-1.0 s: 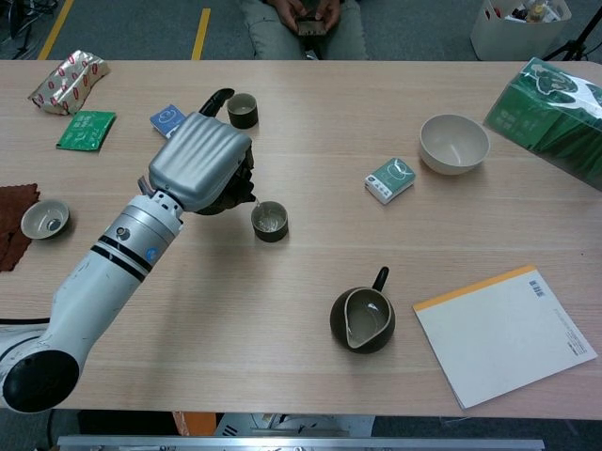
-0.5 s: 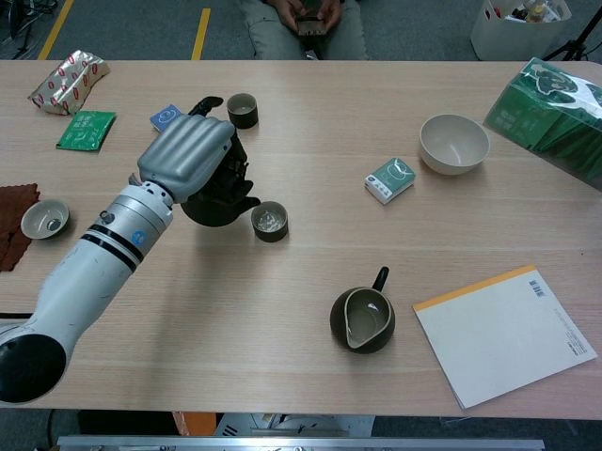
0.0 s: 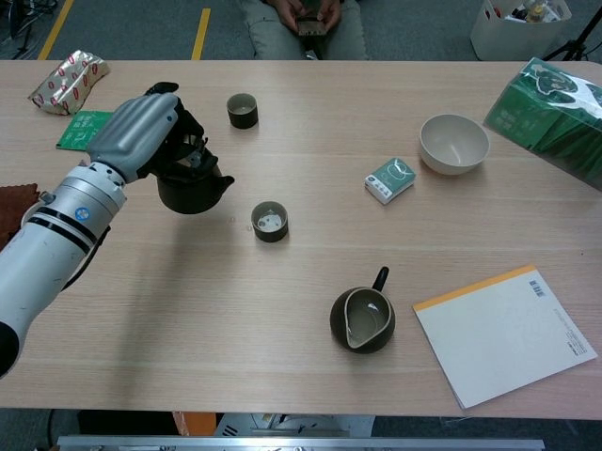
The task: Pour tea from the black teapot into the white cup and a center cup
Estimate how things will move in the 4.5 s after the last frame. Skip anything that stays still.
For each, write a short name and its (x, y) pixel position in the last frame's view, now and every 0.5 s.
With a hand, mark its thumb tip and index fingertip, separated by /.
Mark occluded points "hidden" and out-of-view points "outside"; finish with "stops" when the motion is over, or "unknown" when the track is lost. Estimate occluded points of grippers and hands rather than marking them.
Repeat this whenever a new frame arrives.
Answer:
black teapot: (188, 180) (162, 194) (149, 202) (144, 205) stops
robot hand: (206, 142)/(195, 160) (173, 158)/(161, 176) (157, 167)/(144, 186) (152, 172)/(139, 190) (150, 175)/(136, 192) (155, 176)/(141, 186) (150, 167)/(151, 145) (55, 158)/(62, 113) outside outside

